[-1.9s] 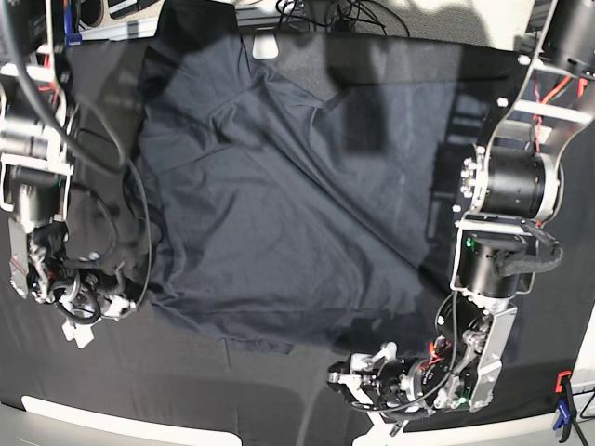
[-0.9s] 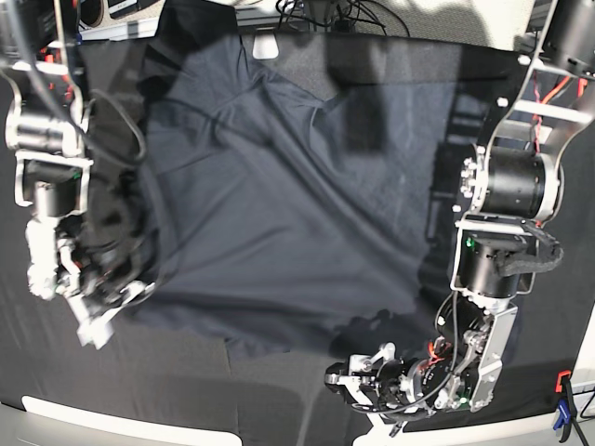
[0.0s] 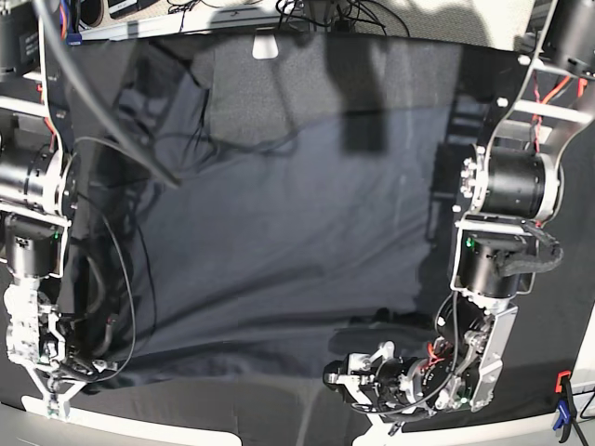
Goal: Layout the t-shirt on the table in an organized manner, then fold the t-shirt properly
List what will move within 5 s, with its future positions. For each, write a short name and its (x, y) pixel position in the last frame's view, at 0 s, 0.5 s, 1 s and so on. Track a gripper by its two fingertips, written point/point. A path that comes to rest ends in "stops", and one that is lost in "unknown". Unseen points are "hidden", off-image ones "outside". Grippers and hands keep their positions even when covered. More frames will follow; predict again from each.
dark navy t-shirt: (277, 230) (273, 236) (268, 241) stops
robot's left gripper: (347, 374)/(331, 373) (347, 374)/(331, 373) (347, 375)/(331, 374) (359, 380)/(343, 374) (360, 376)/(345, 367) (439, 322)/(421, 310) (456, 192)/(439, 174) (450, 112)/(439, 92) (484, 141)/(475, 123) (459, 131)/(451, 113) (462, 129)/(462, 128)
robot's right gripper: (82, 369)/(80, 369) (67, 369)/(48, 367) (63, 344)/(45, 343) (48, 338)/(30, 340) (87, 332)/(69, 335) (107, 307)/(88, 315) (103, 193)/(80, 207) (127, 91)/(105, 110) (126, 87)/(104, 106) (126, 87)/(104, 106) (176, 60)/(157, 81)

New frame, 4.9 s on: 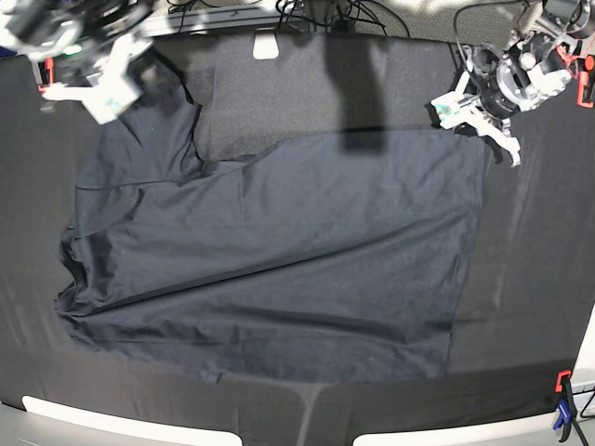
dark navy t-shirt: (266, 244) (266, 244) (266, 244) (266, 244) (268, 238) (265, 208) (263, 216) (261, 223) (259, 234) (256, 248) (255, 254)
robot's left gripper: (461, 129)/(461, 128) (465, 129)/(465, 128) (466, 129)/(465, 129) (466, 129)/(466, 129) (484, 111)/(484, 111) (484, 85)/(484, 84) (479, 104)/(479, 104) (455, 136)/(455, 136) (451, 211)/(450, 210) (462, 226)/(461, 226) (458, 254)/(458, 254)
robot's right gripper: (159, 71)/(139, 92) (182, 60)/(163, 80) (160, 76)/(143, 91) (147, 83)/(146, 84) (114, 51)/(113, 51) outside (71, 19)/(70, 19) (96, 104)/(95, 105) (86, 205)/(85, 206) (63, 195)/(62, 195) (67, 209)/(66, 209)

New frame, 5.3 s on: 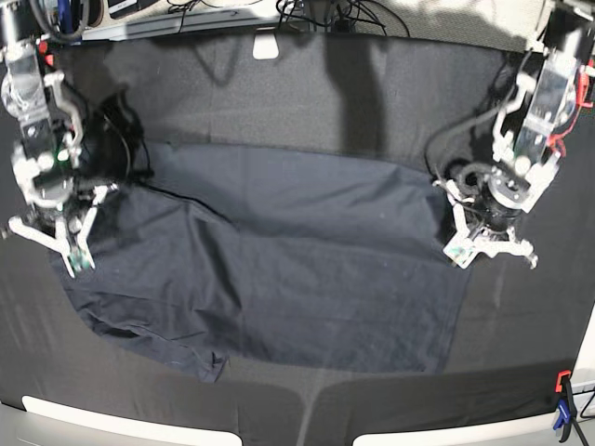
dark navy t-shirt: (255, 256) (255, 260) (255, 263) (255, 264) (255, 264) (255, 265) (255, 265) (256, 265) (257, 266) (257, 266) (263, 274)
robot's right gripper: (77, 239)/(76, 239) (118, 273)/(117, 273) (141, 295)/(140, 295) (132, 310)/(132, 310) (165, 333)/(164, 333) (163, 332)/(141, 344) (159, 294)/(139, 310) (183, 228)/(165, 243) (246, 278)/(227, 294) (227, 253)/(210, 270) (114, 227)/(95, 241)

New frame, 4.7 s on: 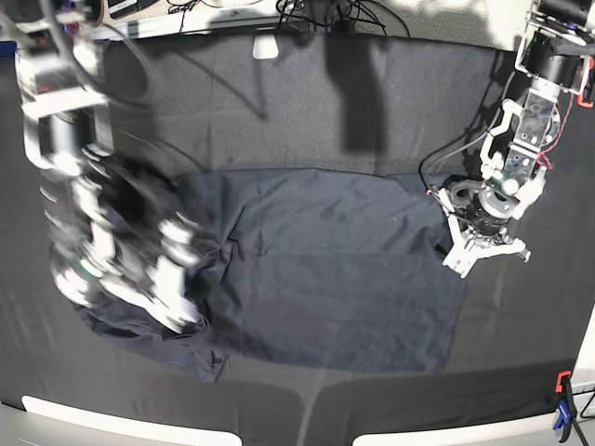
dark navy t-shirt: (257, 266) (268, 280) (262, 270) stops
robot's left gripper: (457, 253)/(457, 253) (457, 253)/(457, 253) (488, 261)/(468, 245) (501, 274)/(477, 261) (480, 290)/(453, 277) (478, 280)/(451, 267) (479, 280)/(451, 267) (478, 280)/(451, 267) (455, 252)/(434, 230) (426, 196)/(405, 170) (426, 196)/(407, 176)
robot's right gripper: (172, 230)/(154, 246) (98, 263)/(79, 276) (101, 277)/(82, 290) (96, 252)/(77, 265) (62, 233)/(43, 247) (99, 238)/(80, 248) (100, 213)/(81, 225) (26, 286)/(6, 296) (57, 301)/(36, 317) (73, 280)/(53, 298) (108, 224)/(90, 247)

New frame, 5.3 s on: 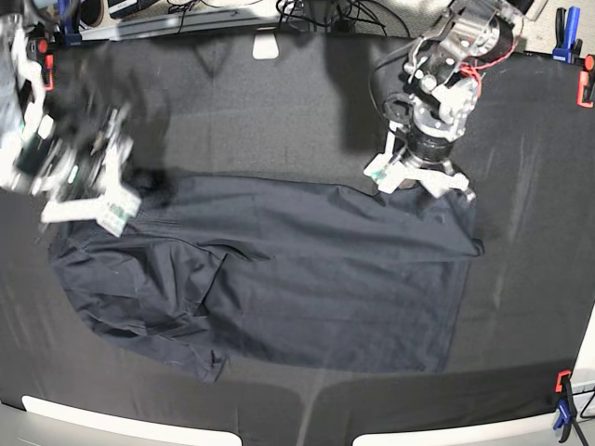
dark navy t-shirt: (260, 269) (261, 267) (261, 267) (261, 267) (262, 266) (263, 259) (266, 228) (271, 198) (268, 170) stops
robot's left gripper: (423, 202)/(410, 188) (423, 191)/(423, 191) (423, 191)/(423, 190) (423, 190)/(423, 190) (423, 190)/(423, 190) (438, 178)/(438, 178) (458, 127)/(458, 127) (458, 88)/(457, 88) (456, 68)/(456, 67) stops
robot's right gripper: (129, 170)/(113, 195) (126, 154)/(112, 178) (93, 172)/(77, 194) (99, 177)/(85, 198) (96, 190)/(88, 203) (79, 165)/(79, 166) (71, 126)/(71, 127) (78, 87)/(78, 87) (55, 62)/(55, 63) (62, 65)/(62, 65) (70, 62)/(70, 63)

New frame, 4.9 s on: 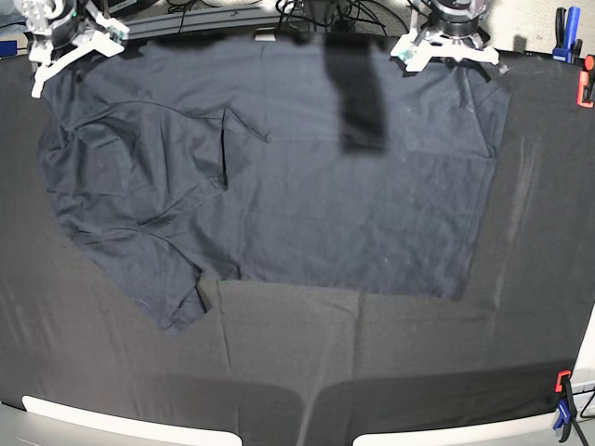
robot's left gripper: (455, 65)/(455, 65) (461, 69)/(460, 69) (489, 66)/(467, 51) (528, 78)/(507, 64) (549, 166)/(525, 156) (487, 353)/(457, 343) (479, 300)/(458, 301) (478, 286)/(460, 291) (459, 290)/(442, 291) (446, 290)/(428, 291) (439, 302)/(438, 302)
robot's right gripper: (67, 64)/(67, 65) (72, 44)/(72, 44) (86, 30)/(79, 52) (123, 50)/(112, 73) (169, 178)/(147, 196) (169, 256)/(145, 271) (167, 250)/(143, 264) (186, 247)/(161, 260) (186, 247)/(161, 260) (182, 240)/(157, 253) (153, 267)/(128, 275)

